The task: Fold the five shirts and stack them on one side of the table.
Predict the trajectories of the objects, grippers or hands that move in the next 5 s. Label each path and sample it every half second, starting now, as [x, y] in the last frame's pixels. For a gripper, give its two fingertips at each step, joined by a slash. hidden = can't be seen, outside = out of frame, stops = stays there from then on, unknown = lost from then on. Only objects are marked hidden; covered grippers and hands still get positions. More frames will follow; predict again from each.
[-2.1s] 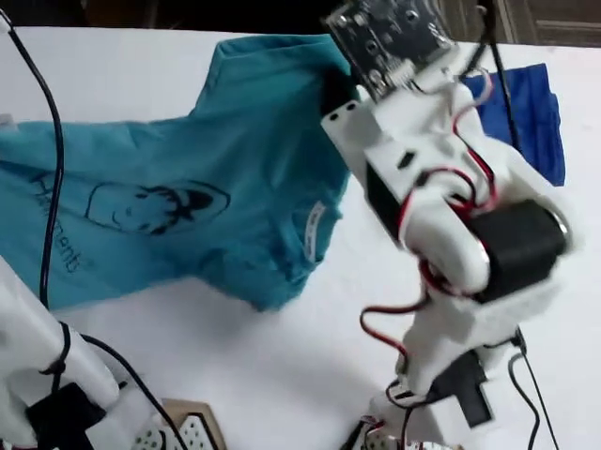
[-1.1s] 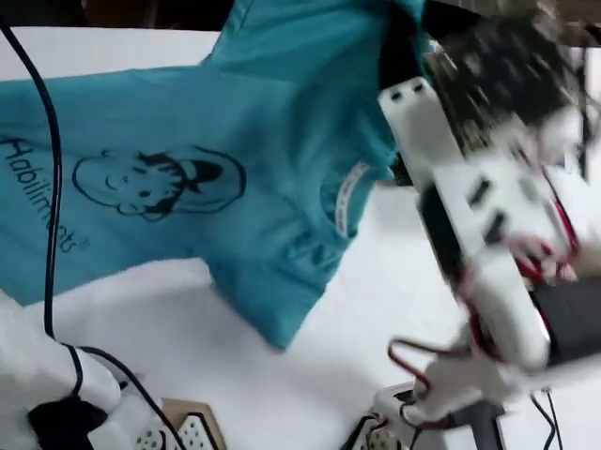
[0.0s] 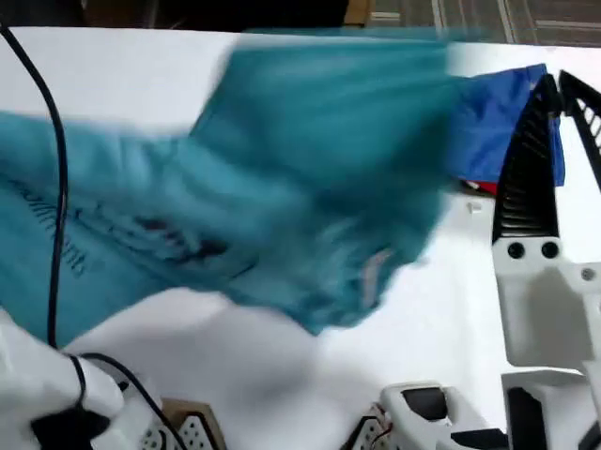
teal printed T-shirt: [231, 185] [123, 269] [97, 286] [97, 286] [110, 280] [125, 272] [140, 265] [211, 245] [224, 242] stops
left gripper: outside [11, 171]/[3, 169] [6, 218]/[1, 213] outside outside outside [12, 242]/[8, 233] [73, 240]/[70, 231] [75, 259]/[73, 249] [50, 263]/[49, 253] [44, 262]/[43, 253]
right gripper: [548, 75]/[562, 72] [462, 89]/[480, 83] [286, 202]/[305, 187] [201, 282]/[216, 265] [209, 280]/[222, 266] [234, 260]/[244, 250] [259, 241]/[267, 234] [340, 201]/[350, 196] [336, 207]/[356, 196] [264, 260]/[284, 243] [249, 271]/[260, 260]

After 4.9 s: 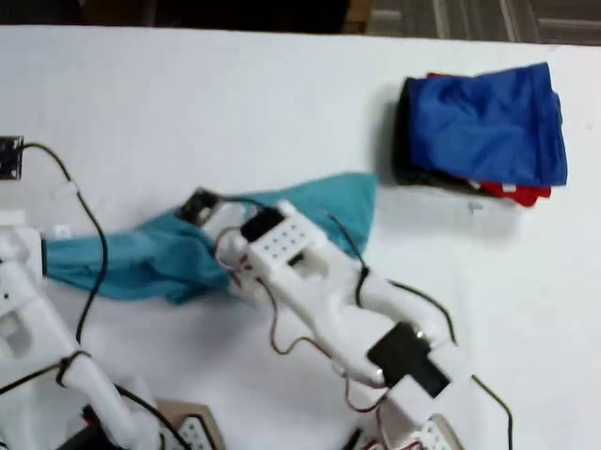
teal printed T-shirt: [221, 242] [221, 240] [230, 245] [234, 248] [235, 248] [234, 248] [232, 247] [230, 233] [246, 212] [231, 229] [237, 242]
left gripper: [44, 262]/[43, 253] [44, 262]/[43, 253] [75, 267]/[73, 258] [76, 268]/[74, 259] [84, 276]/[82, 266] [84, 276]/[82, 266] [84, 275]/[82, 266] [88, 265]/[85, 256] [82, 234]/[77, 226] [52, 222]/[42, 219] [40, 213]/[27, 212]
right gripper: [245, 278]/[257, 265] [265, 244]/[273, 237] [290, 284]/[299, 278] [319, 285]/[335, 272] [286, 299]/[301, 285] [292, 288]/[303, 278] [306, 266]/[314, 259] [352, 196]/[361, 190] [392, 138]/[404, 131] [448, 150]/[464, 132] [482, 165]/[503, 140]

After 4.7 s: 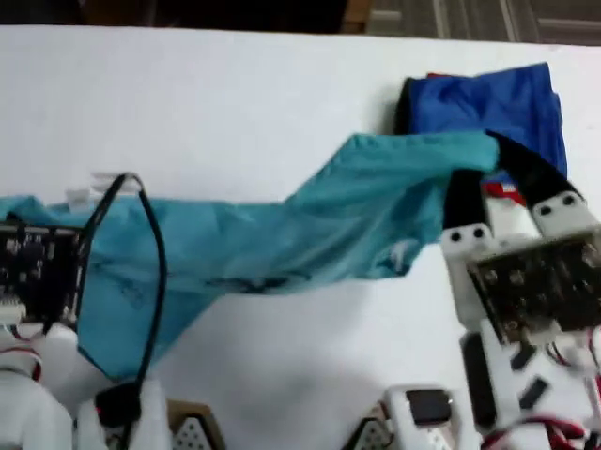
teal printed T-shirt: [225, 236] [245, 246] [265, 256] [266, 239] [256, 223] [252, 237] [252, 252] [252, 267] [257, 271] [268, 278] [268, 280]
left gripper: [39, 217]/[27, 216] [40, 210]/[27, 209] [40, 204]/[27, 203] [64, 193]/[53, 189] [92, 153]/[85, 147] [108, 158]/[103, 150] [110, 175]/[106, 167] [113, 192]/[108, 185] [120, 208]/[116, 202] [132, 281]/[128, 275] [138, 306]/[133, 300]
right gripper: [470, 156]/[488, 133] [489, 171]/[512, 144] [508, 187]/[536, 155] [470, 119]/[491, 94] [411, 89]/[423, 86] [385, 129]/[394, 126] [384, 177]/[394, 174] [384, 225]/[393, 221] [384, 225]/[393, 221] [387, 253]/[396, 249] [387, 285]/[396, 280]

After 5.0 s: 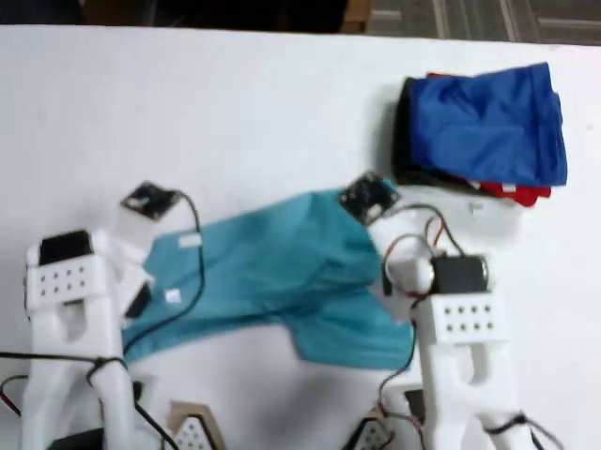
teal printed T-shirt: [268, 280] [266, 280] [265, 279] [263, 279] [254, 268] [248, 261] stops
left gripper: [138, 306]/[133, 300] [132, 296]/[115, 285] [132, 278]/[114, 265] [127, 264]/[114, 254] [112, 233]/[103, 226] [105, 218]/[97, 209] [105, 225]/[95, 209] [105, 232]/[94, 210] [104, 232]/[93, 209] [103, 227]/[94, 208] [101, 223]/[95, 207]
right gripper: [387, 285]/[396, 280] [388, 284]/[408, 276] [370, 249]/[393, 240] [346, 220]/[362, 213] [333, 201]/[345, 196] [330, 191]/[342, 186] [332, 189]/[343, 185] stops

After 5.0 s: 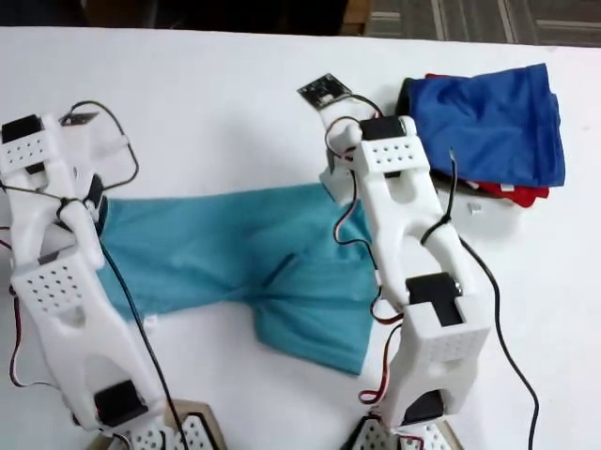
left gripper: [101, 223]/[95, 207] [101, 218]/[93, 202] [101, 214]/[91, 197] [95, 206]/[84, 191] [95, 223]/[80, 205] [119, 266]/[100, 238] [111, 264]/[91, 237] [81, 251]/[60, 227] [56, 260]/[30, 234] stops
right gripper: [333, 188]/[347, 184] [334, 201]/[350, 194] [334, 213]/[353, 204] [333, 224]/[355, 214] [327, 241]/[350, 230] [327, 270]/[349, 258] [330, 302]/[352, 288] [305, 355]/[322, 335] [297, 365]/[313, 345] [287, 356]/[298, 343] [282, 339]/[289, 330]

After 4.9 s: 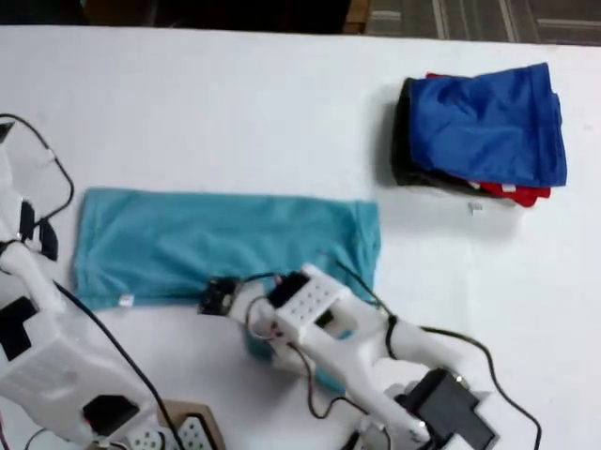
teal printed T-shirt: [239, 265] [233, 257] [228, 249] [226, 246] [226, 246] [226, 246] [228, 246] [233, 246] [189, 247] [137, 254] [169, 247]
left gripper: [54, 260]/[27, 235] [55, 260]/[28, 235] [56, 260]/[29, 235] [66, 257]/[39, 234] [83, 252]/[55, 231] [99, 246]/[72, 228] [117, 245]/[98, 230] [120, 239]/[111, 231] [63, 239]/[57, 233] [13, 259]/[8, 252] [122, 233]/[116, 227]
right gripper: [279, 350]/[286, 341] [292, 295]/[300, 287] [306, 240]/[313, 233] [303, 220]/[313, 212] [290, 223]/[305, 211] [278, 226]/[297, 211] [343, 226]/[364, 213] [402, 233]/[425, 224] [429, 264]/[450, 262] [420, 325]/[435, 323] [416, 334]/[429, 332]

